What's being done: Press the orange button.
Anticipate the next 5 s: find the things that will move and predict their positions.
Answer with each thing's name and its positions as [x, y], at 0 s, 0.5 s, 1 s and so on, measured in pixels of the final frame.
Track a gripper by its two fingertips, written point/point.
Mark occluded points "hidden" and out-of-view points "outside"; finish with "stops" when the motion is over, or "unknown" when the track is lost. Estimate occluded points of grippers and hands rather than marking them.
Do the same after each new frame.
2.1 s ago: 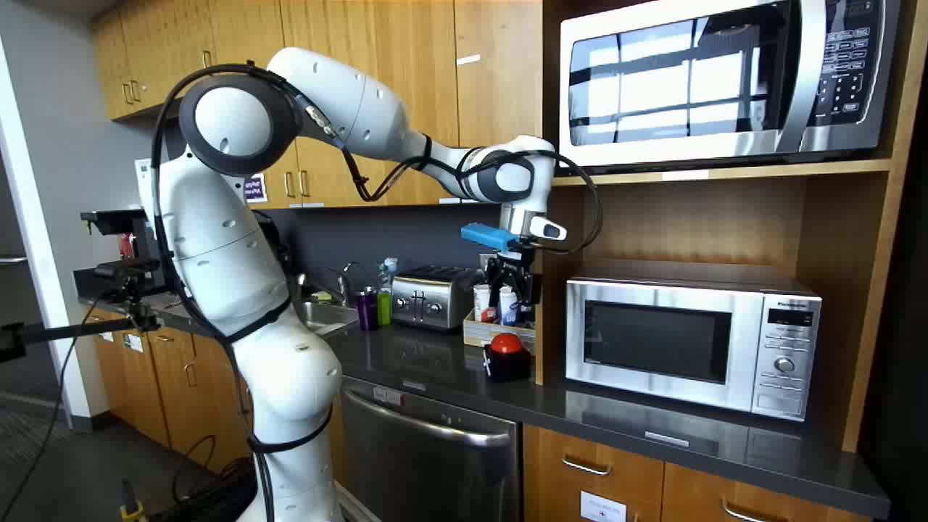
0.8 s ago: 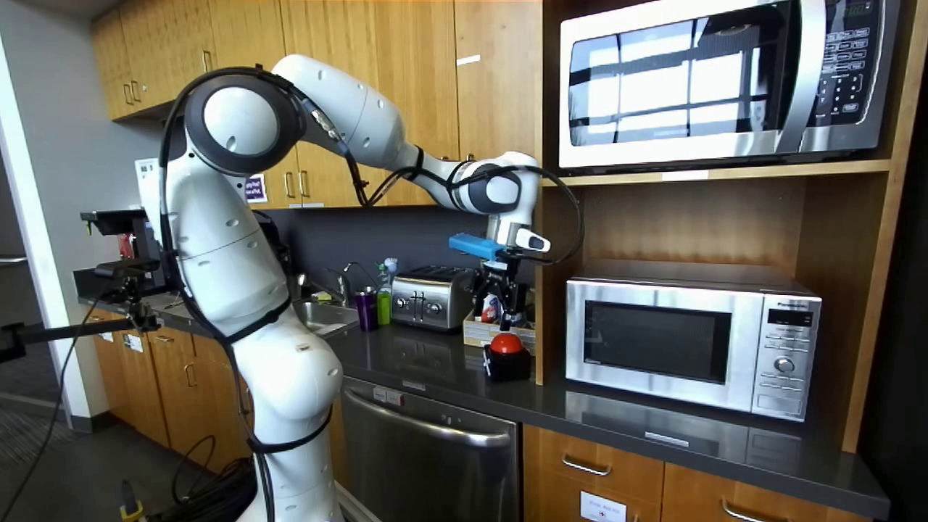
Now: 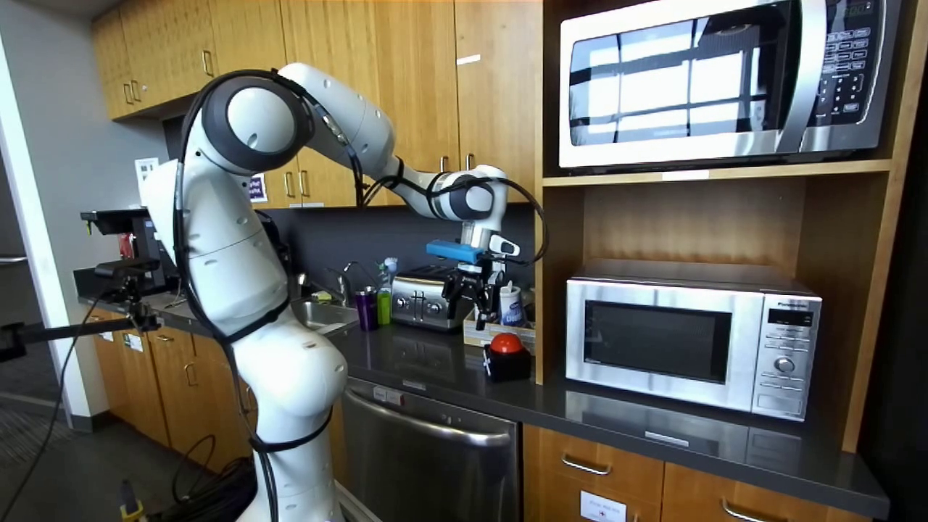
gripper: [480, 330]/[452, 320] [469, 329]/[440, 321] [481, 320]/[450, 314] [498, 309]/[467, 304] [500, 308]/[485, 306] [496, 308]/[495, 308] [498, 311]/[497, 311] [499, 313]/[499, 313] [499, 321]/[499, 321] [505, 329]/[505, 329] [509, 332]/[509, 332]

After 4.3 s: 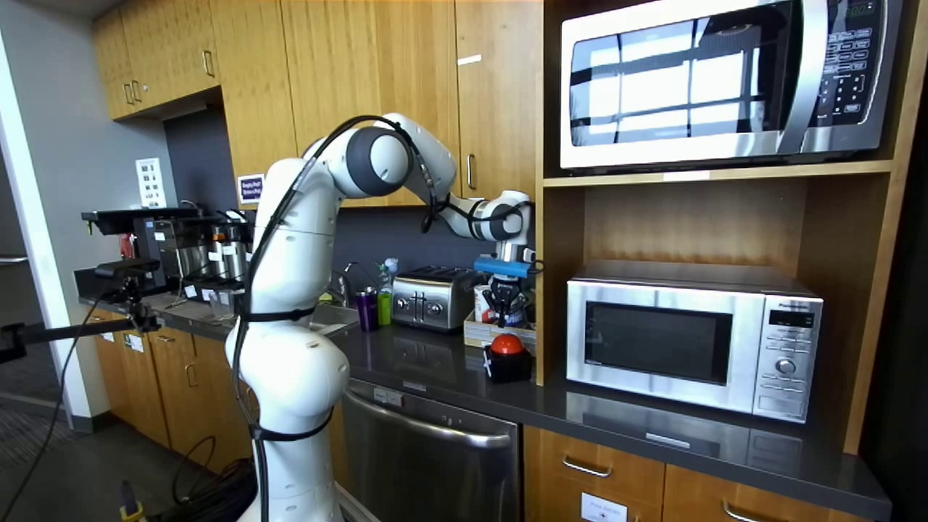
gripper: [502, 327]/[502, 327] [509, 332]/[508, 332] [509, 332]/[509, 332] [511, 330]/[511, 330] [513, 321]/[512, 321] [509, 323]/[508, 323] [505, 328]/[505, 327] [498, 339]/[498, 339] [494, 344]/[494, 343] [494, 332]/[494, 332] [499, 329]/[498, 329]

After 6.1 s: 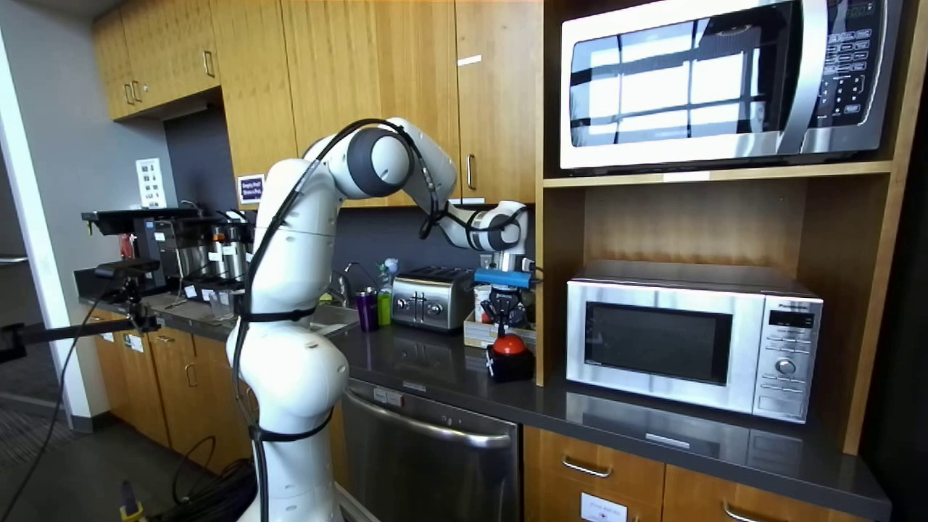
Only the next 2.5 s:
gripper: [502, 337]/[501, 337] [501, 336]/[501, 336] [502, 325]/[502, 325] [489, 315]/[488, 315] [460, 320]/[459, 320] [452, 333]/[452, 333]

